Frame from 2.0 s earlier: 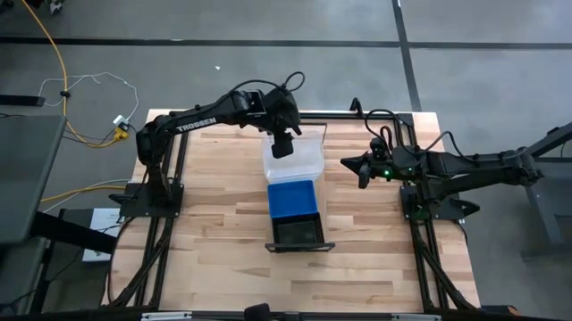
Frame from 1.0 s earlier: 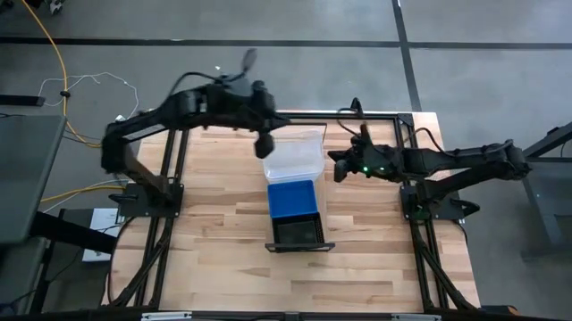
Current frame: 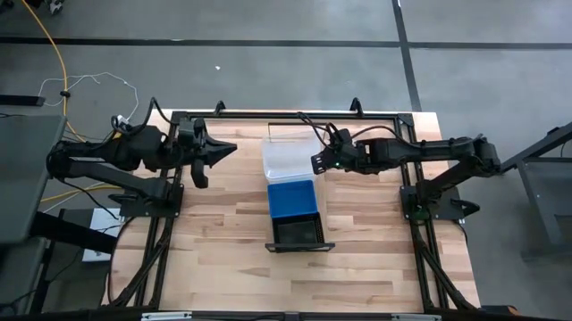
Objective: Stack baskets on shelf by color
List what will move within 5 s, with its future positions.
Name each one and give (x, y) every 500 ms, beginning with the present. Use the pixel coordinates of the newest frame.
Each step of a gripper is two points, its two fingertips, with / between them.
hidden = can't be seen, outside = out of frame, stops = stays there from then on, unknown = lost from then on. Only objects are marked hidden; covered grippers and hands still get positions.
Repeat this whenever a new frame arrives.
robot's left gripper: (237, 145)/(237, 145) (239, 146)/(239, 146) (239, 147)/(239, 147) (239, 147)/(239, 147) (239, 149)/(239, 149) (239, 149)/(239, 149) (240, 149)/(240, 149) (241, 150)/(241, 150) (241, 149)/(241, 149) (244, 164)/(244, 164) (245, 194)/(245, 194)
robot's right gripper: (320, 154)/(329, 152) (315, 155)/(323, 153) (319, 152)/(320, 151) (319, 155)/(319, 155) (325, 155)/(325, 155) (322, 150)/(328, 149) (317, 134)/(320, 133) (292, 137)/(292, 137) (296, 132)/(296, 132) (339, 166)/(339, 166) (350, 186)/(350, 186)

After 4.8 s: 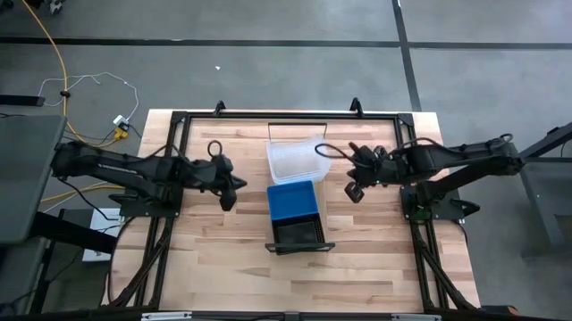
robot's left gripper: (247, 183)/(247, 183) (254, 208)/(254, 208) (269, 209)/(269, 209) (273, 192)/(273, 192) (272, 174)/(272, 174) (271, 162)/(271, 162) (271, 160)/(271, 160) (269, 156)/(269, 156) (269, 174)/(269, 174) (261, 207)/(261, 207) (271, 205)/(271, 205)
robot's right gripper: (347, 172)/(347, 172) (343, 191)/(343, 191) (341, 188)/(341, 188) (341, 187)/(341, 187) (339, 183)/(339, 183) (341, 168)/(341, 168) (330, 162)/(330, 162) (329, 163)/(329, 163) (341, 177)/(341, 177) (342, 183)/(342, 183) (336, 185)/(336, 185)

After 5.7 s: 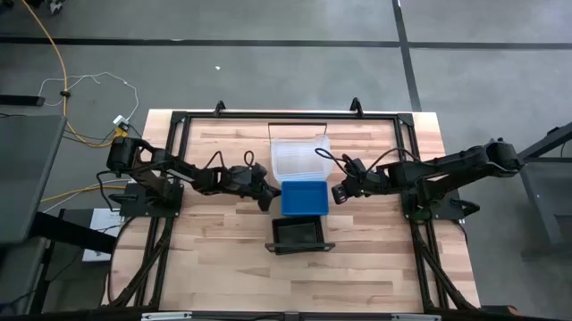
robot's left gripper: (282, 193)/(282, 193) (268, 205)/(268, 205) (263, 233)/(263, 233) (275, 237)/(275, 237) (280, 231)/(280, 231) (280, 231)/(280, 231) (264, 189)/(264, 189) (229, 170)/(229, 170) (223, 179)/(223, 179) (224, 180)/(224, 180) (226, 174)/(226, 174)
robot's right gripper: (336, 187)/(336, 187) (338, 221)/(338, 221) (336, 214)/(336, 214) (336, 212)/(336, 212) (336, 211)/(336, 211) (336, 211)/(336, 211) (336, 203)/(336, 203) (331, 198)/(331, 198) (331, 197)/(331, 197) (331, 197)/(331, 197) (336, 207)/(336, 207)

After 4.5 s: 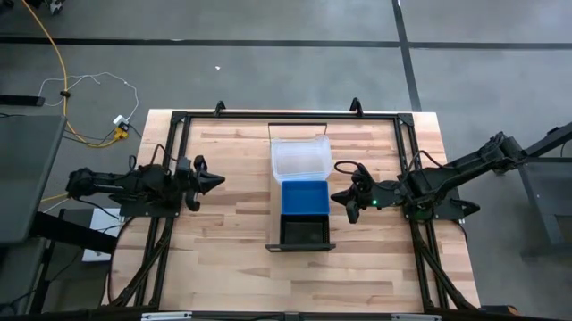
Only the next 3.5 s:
robot's right gripper: (331, 197)/(331, 197) (336, 207)/(336, 207) (357, 188)/(357, 188) (360, 183)/(360, 183) stops

